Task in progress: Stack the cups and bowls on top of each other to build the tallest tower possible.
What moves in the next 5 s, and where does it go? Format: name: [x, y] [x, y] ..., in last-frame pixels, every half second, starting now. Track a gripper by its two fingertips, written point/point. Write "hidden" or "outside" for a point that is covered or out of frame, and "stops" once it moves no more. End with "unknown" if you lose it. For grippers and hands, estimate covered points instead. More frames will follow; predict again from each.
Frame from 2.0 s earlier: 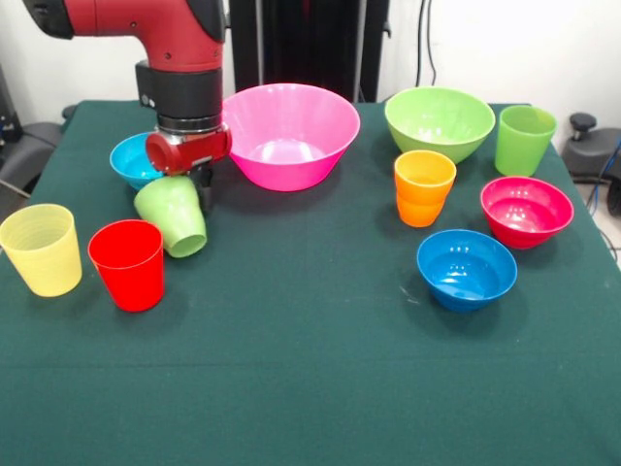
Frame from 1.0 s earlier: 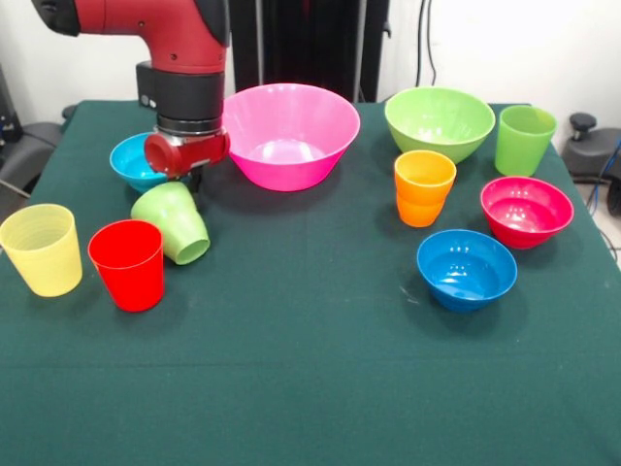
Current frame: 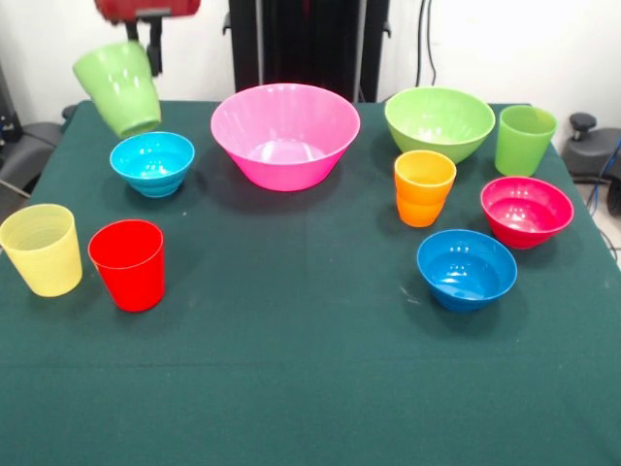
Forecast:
light green cup: [119, 88] [144, 52] [197, 30] [248, 22] [271, 21] [260, 32] [245, 37] [243, 37] [246, 37] [255, 38] [261, 47]
robot gripper: [137, 76]/[156, 74] [162, 38]/[182, 36] [213, 15]/[231, 13] [261, 4]/[277, 2] [282, 3]/[299, 1] [270, 15]/[287, 13] [256, 23]/[274, 21] [253, 22]/[271, 20] [257, 22]/[274, 20] [265, 24]/[283, 22] [272, 33]/[288, 31]

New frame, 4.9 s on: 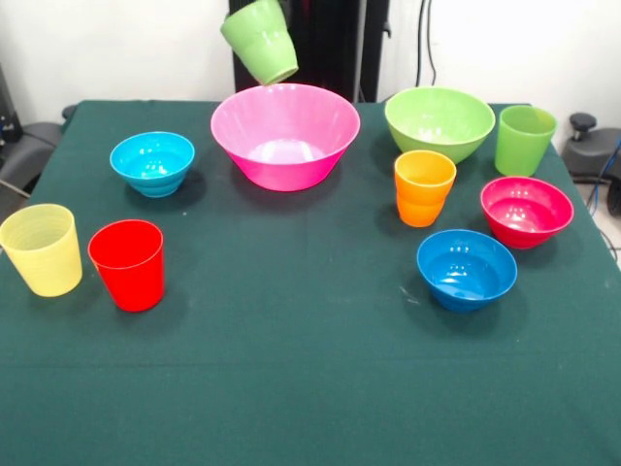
light green cup: [260, 41] [267, 73] [271, 89] [278, 106] [278, 123] [271, 124] [271, 127] [271, 128] [268, 128] [264, 132] [272, 138]
robot gripper: [271, 26]/[287, 24] [276, 59]/[292, 57] [279, 77]/[295, 75] [285, 92]/[299, 90] [285, 110]/[299, 108] [279, 111]/[293, 109] [274, 109]/[296, 107] [267, 108]/[302, 106] [266, 108]/[301, 107] [261, 112]/[296, 110] [252, 113]/[289, 109]

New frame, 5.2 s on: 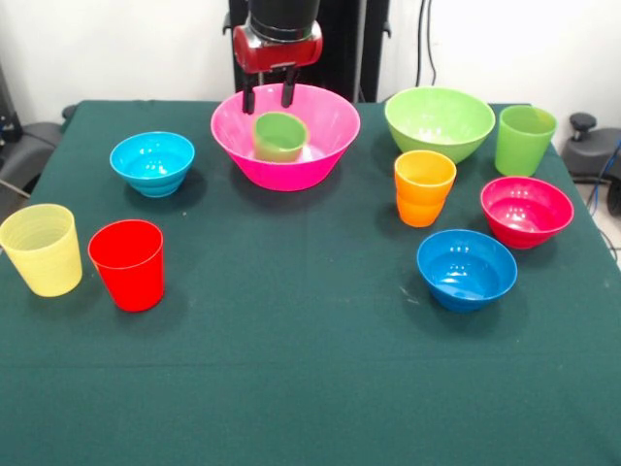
robot gripper: [248, 113]/[286, 106] [244, 110]/[284, 104] [237, 97]/[278, 93] [234, 41]/[278, 39] [274, 21]/[319, 17] [315, 28]/[358, 23] [341, 42]/[381, 35] [350, 59]/[388, 50] [352, 77]/[389, 67] [356, 86]/[392, 76] [366, 88]/[400, 76]

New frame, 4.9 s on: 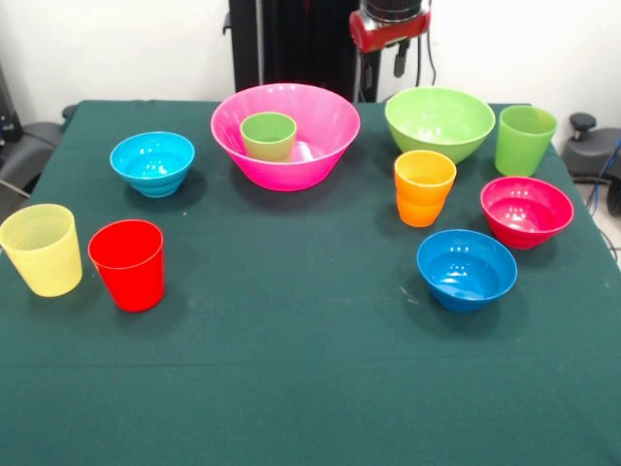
robot gripper: [365, 88]/[399, 76] [373, 86]/[404, 75] [365, 88]/[395, 78] [363, 105]/[393, 94] [361, 115]/[390, 103] [352, 106]/[381, 96] [346, 73]/[377, 64] [347, 31]/[381, 22] outside [334, 71]/[383, 62] [371, 82]/[413, 68]

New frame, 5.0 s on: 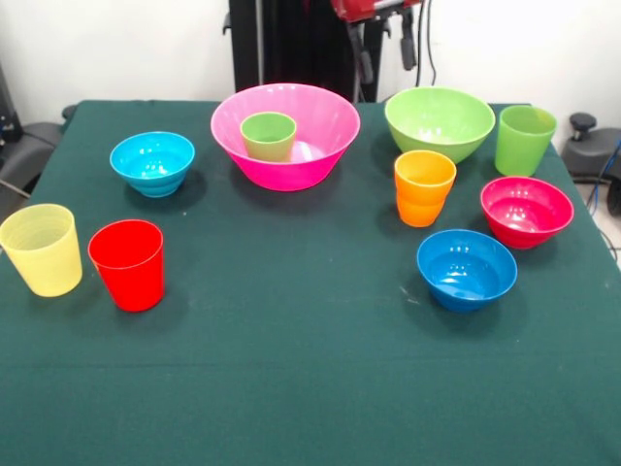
robot gripper: [368, 83]/[410, 69] [399, 76]/[438, 60] [410, 82]/[446, 65] [409, 93]/[442, 75] [395, 95]/[427, 77] [391, 98]/[422, 80] [385, 107]/[413, 89] [376, 121]/[405, 103] [382, 130]/[411, 112] [387, 134]/[414, 116] [379, 140]/[407, 122]

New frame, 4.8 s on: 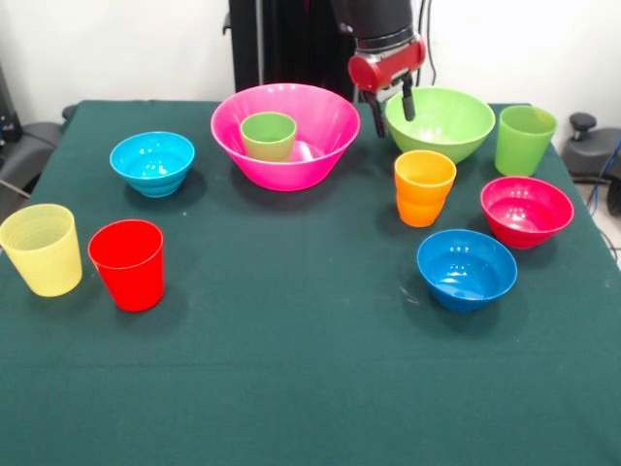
light green bowl: [440, 124] [440, 124] [438, 125] [434, 126] [436, 122] [431, 122] [412, 98] [390, 48] [366, 23] [290, 52] [282, 71]
robot gripper: [381, 137]/[410, 119] [376, 143]/[405, 125] [373, 148]/[400, 131] [376, 148]/[401, 133] [386, 144]/[400, 130] [381, 141]/[395, 127] [362, 112]/[375, 100] [338, 55]/[351, 44] [308, 22]/[322, 12] [232, 56]/[247, 46] [228, 80]/[243, 70]

